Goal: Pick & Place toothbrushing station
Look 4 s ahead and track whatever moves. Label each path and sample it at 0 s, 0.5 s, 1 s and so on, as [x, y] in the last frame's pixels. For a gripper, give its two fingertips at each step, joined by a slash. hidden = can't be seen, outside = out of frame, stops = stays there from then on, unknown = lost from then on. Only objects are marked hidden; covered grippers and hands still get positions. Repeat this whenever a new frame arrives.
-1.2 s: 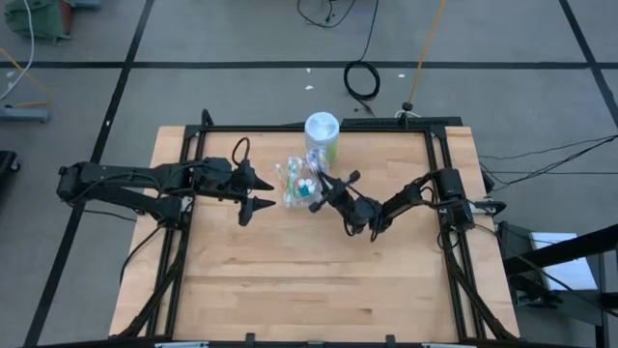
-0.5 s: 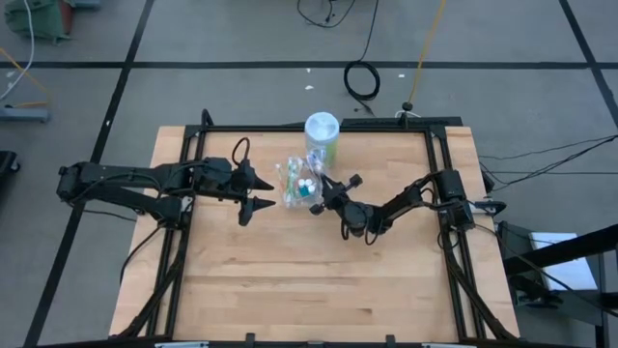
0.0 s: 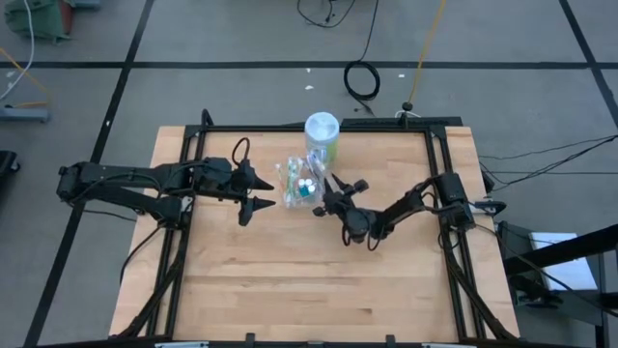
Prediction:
robot's left gripper: [274, 188]/[276, 202] [270, 187]/[270, 203] [252, 170]/[253, 187] [239, 168]/[240, 186] [233, 183]/[232, 201] [231, 194]/[229, 211] [240, 198]/[239, 215] stops
robot's right gripper: [326, 178]/[332, 174] [327, 188]/[337, 180] [339, 195]/[340, 192] [362, 201]/[362, 201] [392, 219]/[392, 219] [404, 227]/[404, 227] [397, 228]/[397, 228] stops

